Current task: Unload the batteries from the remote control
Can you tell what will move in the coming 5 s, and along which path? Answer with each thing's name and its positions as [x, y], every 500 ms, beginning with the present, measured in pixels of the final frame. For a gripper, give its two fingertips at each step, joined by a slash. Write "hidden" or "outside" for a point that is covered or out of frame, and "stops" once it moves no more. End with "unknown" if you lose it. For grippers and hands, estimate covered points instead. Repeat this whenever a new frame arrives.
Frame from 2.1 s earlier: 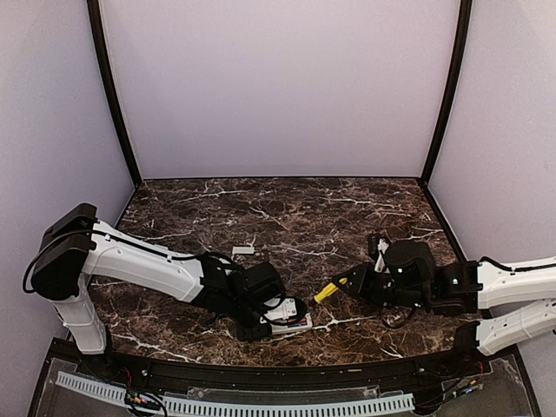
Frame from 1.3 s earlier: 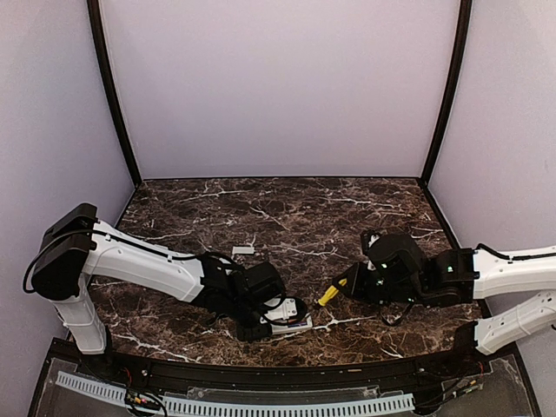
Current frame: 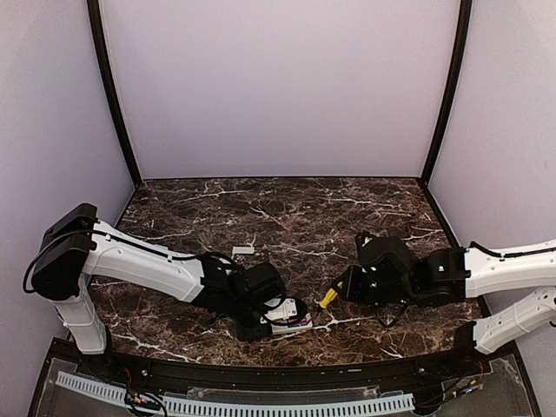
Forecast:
yellow-handled screwdriver: [326, 301] [328, 301] [330, 301] [329, 298] [327, 294] [331, 291] [337, 285] [339, 276] stops
blue battery: [297, 324] [297, 324] [297, 324] [297, 324] [297, 324] [297, 324] [297, 324] [279, 332] stops
red battery: [296, 321] [296, 321] [296, 321] [296, 321] [296, 321] [296, 321] [296, 321] [284, 332] stops
robot's left gripper: [266, 321]/[268, 335] [266, 321]/[268, 335] [266, 321]/[268, 335] [266, 321]/[268, 335] [267, 321]/[268, 335] [267, 321]/[268, 335] [266, 307]/[271, 334] [252, 277]/[263, 303] [252, 273]/[272, 289] [263, 295]/[285, 298] [267, 309]/[289, 310]
robot's right gripper: [334, 284]/[339, 285] [331, 283]/[336, 284] [338, 285]/[342, 287] [340, 285]/[344, 287] [338, 274]/[341, 277] [341, 274]/[345, 276] [347, 267]/[351, 269] [349, 259]/[352, 260] [351, 256]/[355, 257] stops

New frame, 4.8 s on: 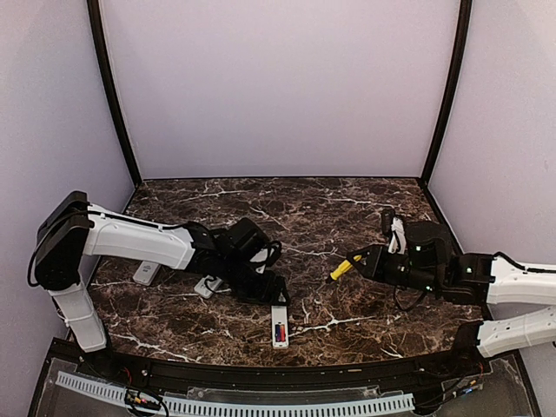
yellow-handled screwdriver: [339, 273] [340, 271] [342, 270] [328, 280] [305, 292] [297, 294] [296, 294] [295, 294] [295, 293] [298, 292] [293, 288]
blue battery: [278, 333] [276, 330] [270, 324] stops
red battery: [283, 333] [279, 329] [269, 321] stops
robot's left gripper: [267, 302]/[289, 303] [274, 309]/[294, 311] [294, 305]/[309, 312] [258, 295]/[275, 312] [252, 315]/[265, 334] [254, 320]/[262, 334] stops
robot's right gripper: [349, 255]/[353, 256] [351, 255]/[354, 257] [355, 253]/[359, 254] [341, 265]/[345, 266] [311, 273]/[316, 273] [303, 275]/[307, 276] [302, 276]/[307, 276] [300, 276]/[305, 276] [300, 277]/[304, 277] [305, 278]/[309, 279] [299, 271]/[303, 272]

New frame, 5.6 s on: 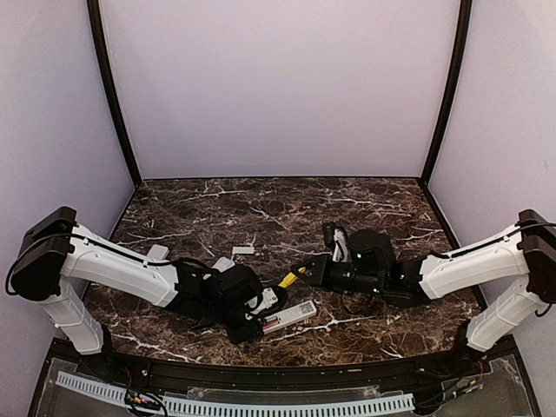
yellow-handled screwdriver: [286, 282] [293, 284] [304, 282] [303, 294] [301, 297] [299, 297] [300, 296] stops
blue battery: [270, 324] [273, 341] [275, 348] stops
robot's right gripper: [293, 270]/[296, 271] [300, 272]/[304, 273] [315, 263]/[319, 264] [309, 281]/[313, 282] stops

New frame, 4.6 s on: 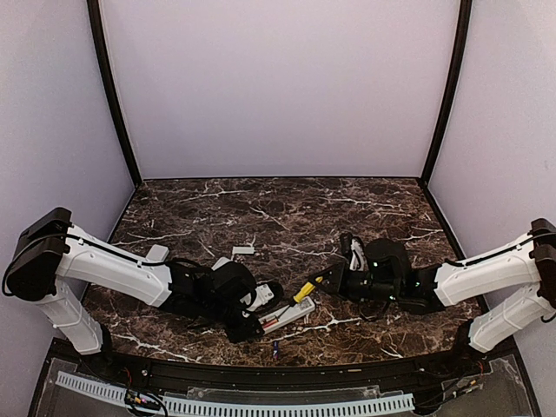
yellow-handled screwdriver: [302, 294] [302, 293] [300, 291] [293, 287] [295, 285] [300, 295] [300, 293] [300, 290] [301, 292] [298, 290] [296, 289]
robot's right gripper: [309, 279]/[312, 281] [309, 278]/[312, 280] [308, 277]/[311, 278] [300, 272]/[303, 273] [302, 271]/[305, 273] [309, 279]/[312, 280] [305, 279]/[309, 280] [308, 273]/[312, 274] [308, 274]/[312, 275] [303, 275]/[307, 276] [300, 273]/[303, 274]

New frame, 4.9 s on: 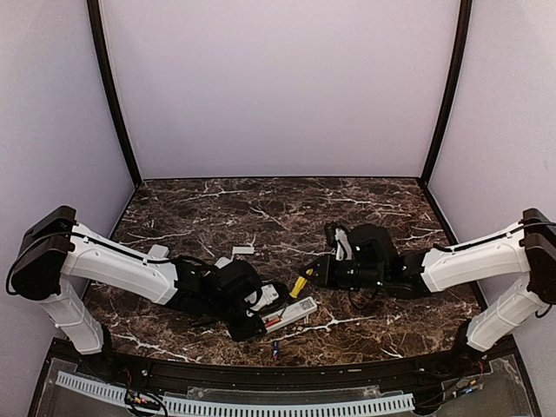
yellow-handled screwdriver: [296, 289] [296, 287] [293, 284] [296, 285] [300, 293] [297, 297] [296, 296] [294, 295] [292, 292] [285, 290] [279, 287]
robot's left gripper: [258, 320]/[264, 332] [255, 320]/[261, 331] [256, 319]/[262, 330] [257, 304]/[269, 326] [253, 302]/[268, 321] [254, 315]/[267, 336] [257, 322]/[265, 333] [258, 322]/[264, 333] [258, 322]/[265, 333] [255, 317]/[266, 334] [240, 300]/[258, 320]
robot's right gripper: [300, 273]/[303, 274] [299, 272]/[303, 274] [296, 268]/[298, 270] [305, 268]/[308, 269] [304, 282]/[308, 283] [308, 277]/[312, 278] [308, 277]/[312, 278] [299, 280]/[303, 281] [301, 274]/[304, 276] [290, 273]/[293, 275] [283, 273]/[287, 275]

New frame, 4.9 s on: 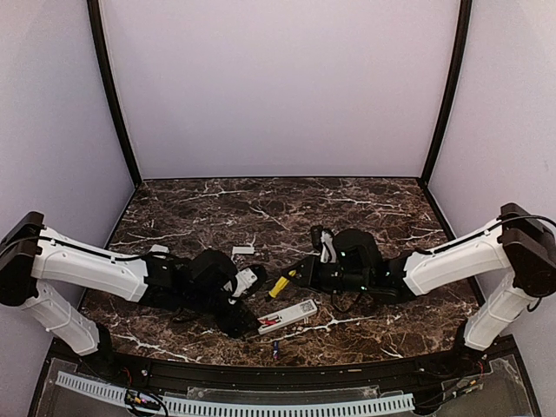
yellow-handled screwdriver: [277, 288] [285, 282] [297, 293] [295, 297] [289, 295] [301, 278] [313, 261] [329, 254] [327, 259] [319, 265] [319, 265]
red battery: [268, 322] [268, 322] [268, 322] [268, 322] [260, 321] [252, 329] [244, 337] stops
robot's left gripper: [242, 305]/[259, 325] [238, 293]/[256, 308] [238, 289]/[256, 299] [227, 271]/[246, 276] [220, 265]/[239, 270] [218, 264]/[237, 268] [210, 257]/[231, 262] [180, 217]/[204, 220] [179, 218]/[203, 222] [180, 217]/[204, 221] [187, 227]/[210, 232]
robot's right gripper: [284, 273]/[287, 275] [293, 266]/[297, 267] [306, 278]/[310, 279] [302, 280]/[306, 281] [295, 279]/[299, 280] [287, 279]/[291, 280] [311, 251]/[315, 252] [345, 239]/[348, 240] [329, 245]/[332, 247] [327, 243]/[341, 253] [335, 225]/[357, 238]

